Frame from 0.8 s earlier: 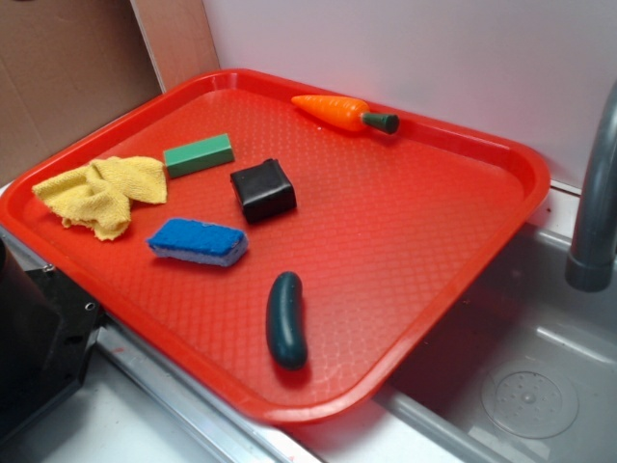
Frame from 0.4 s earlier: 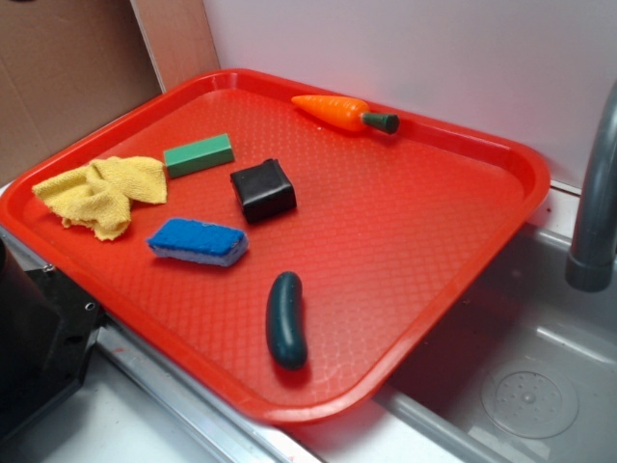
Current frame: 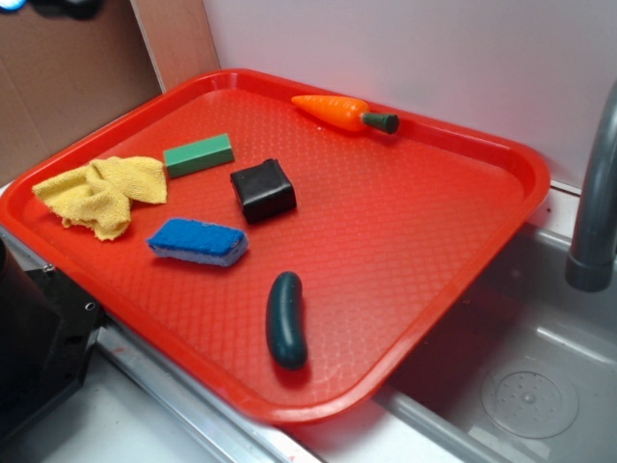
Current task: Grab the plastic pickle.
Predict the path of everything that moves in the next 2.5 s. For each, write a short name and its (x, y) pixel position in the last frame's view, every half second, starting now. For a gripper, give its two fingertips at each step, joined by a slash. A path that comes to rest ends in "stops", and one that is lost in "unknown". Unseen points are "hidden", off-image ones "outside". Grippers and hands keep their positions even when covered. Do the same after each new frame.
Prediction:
dark green plastic pickle: (285, 321) (285, 321) (285, 321) (285, 321) (255, 236) (218, 129)
robot's right gripper: (26, 17)/(86, 20) (141, 130)/(234, 123) (219, 259)/(316, 248) (257, 331)/(345, 326) (265, 319)/(321, 316) (224, 164)/(274, 167)

